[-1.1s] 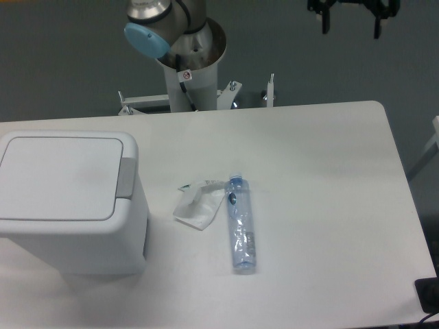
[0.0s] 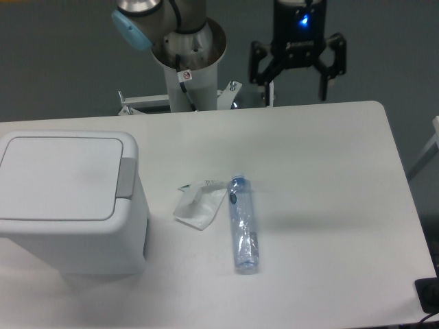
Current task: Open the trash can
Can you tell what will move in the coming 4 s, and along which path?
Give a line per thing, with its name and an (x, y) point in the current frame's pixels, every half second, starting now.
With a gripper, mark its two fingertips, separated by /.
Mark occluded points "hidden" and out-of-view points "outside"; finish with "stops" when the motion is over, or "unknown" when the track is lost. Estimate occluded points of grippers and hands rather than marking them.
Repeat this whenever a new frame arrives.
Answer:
white trash can lid: (59, 178) (59, 178) (59, 178) (59, 178) (59, 178) (59, 178) (5, 156) (4, 161) (4, 161)
gripper: (339, 84)/(288, 89) (248, 143)/(201, 141) (203, 179)/(154, 174) (186, 187)/(137, 183) (177, 189)/(129, 183) (177, 190)/(129, 184) (178, 191)/(129, 185) (234, 172)/(176, 170) (341, 132)/(285, 145)

